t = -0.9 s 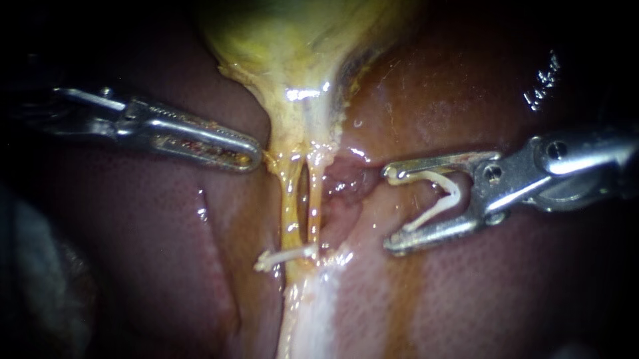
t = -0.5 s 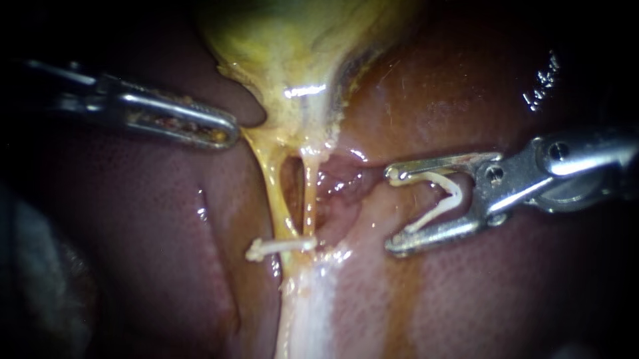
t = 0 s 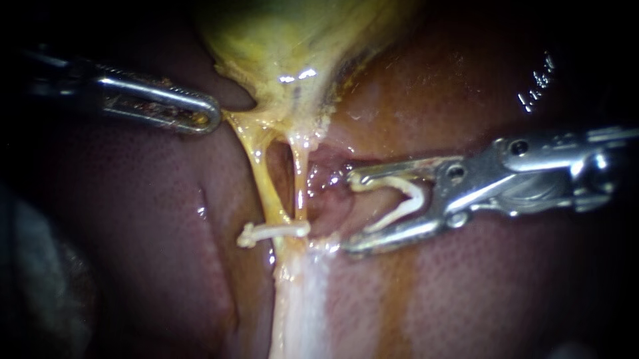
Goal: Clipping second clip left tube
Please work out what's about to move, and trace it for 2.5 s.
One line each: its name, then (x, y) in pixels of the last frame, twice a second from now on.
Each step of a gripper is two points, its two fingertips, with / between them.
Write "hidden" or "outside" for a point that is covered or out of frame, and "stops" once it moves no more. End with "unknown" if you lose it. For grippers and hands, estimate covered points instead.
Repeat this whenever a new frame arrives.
white surgical clip: (390, 202) (319, 216) (316, 216) (290, 221) (277, 242) (271, 247)
closed white surgical clip: (274, 232) (276, 235) (276, 236) (276, 237) (271, 250) (270, 257)
yellow duct: (266, 186) (268, 188) (269, 189) (269, 190) (265, 198) (264, 204)
left gripper: (220, 113)/(218, 120) (227, 119)/(225, 126) stops
right gripper: (349, 177)/(342, 246) (277, 201)/(270, 260) (284, 199)/(271, 254) (256, 202)/(243, 258) (237, 223)/(226, 282) (227, 238)/(222, 278)

